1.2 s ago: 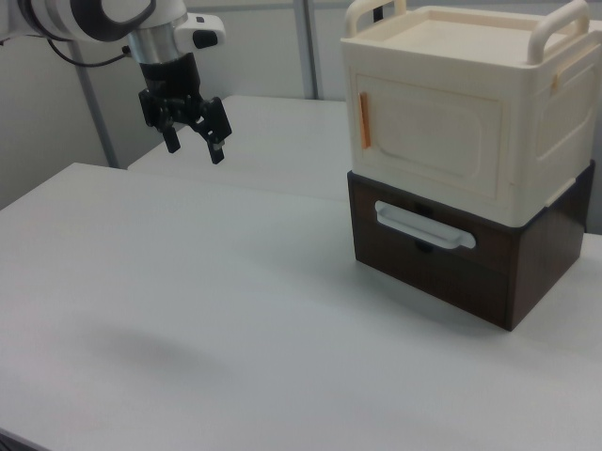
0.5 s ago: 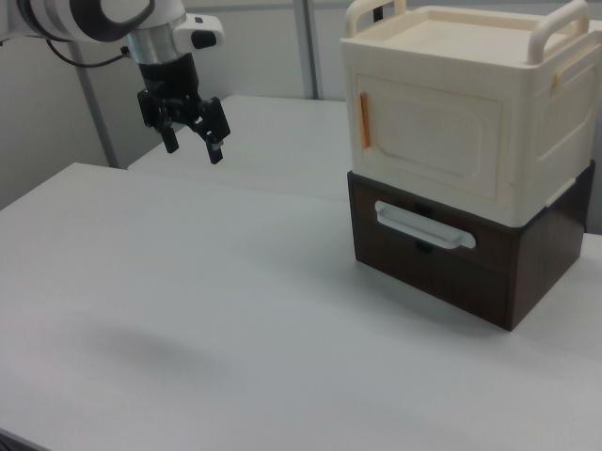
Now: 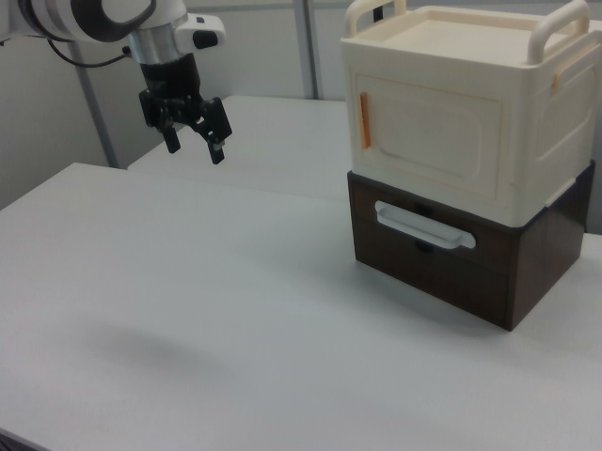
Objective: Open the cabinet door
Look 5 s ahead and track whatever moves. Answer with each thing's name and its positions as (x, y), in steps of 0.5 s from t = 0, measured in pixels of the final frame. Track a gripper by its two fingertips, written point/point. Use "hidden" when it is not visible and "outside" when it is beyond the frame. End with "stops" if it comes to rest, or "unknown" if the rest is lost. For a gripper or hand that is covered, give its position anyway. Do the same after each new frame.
gripper: (219, 161)/(179, 151) (236, 162)/(193, 155) (272, 145)/(232, 139) (294, 125)/(269, 121) (330, 118)/(306, 113) (349, 103)/(325, 96) (365, 99)/(342, 91) (374, 100)/(351, 92) (368, 100)/(356, 97) (366, 100)/(360, 98) (360, 106)/(354, 105)

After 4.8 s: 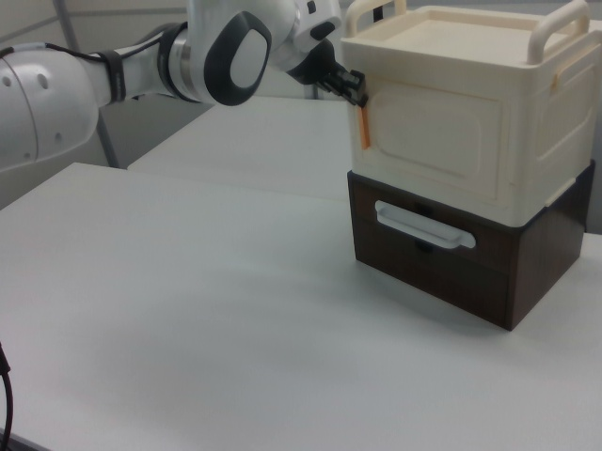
cream cabinet door with orange handle: (426, 138) (423, 142) (420, 147) (416, 155) (425, 167) (436, 180) (445, 190) stops
gripper: (365, 102)/(359, 101) (353, 114)/(347, 112) (338, 129)/(332, 128) (354, 174)/(329, 167) (387, 211)/(340, 196) (450, 261)/(392, 240) (472, 253)/(407, 228) (370, 156)/(310, 139) (249, 120)/(205, 102) (197, 152)/(158, 139) (215, 167)/(174, 158)

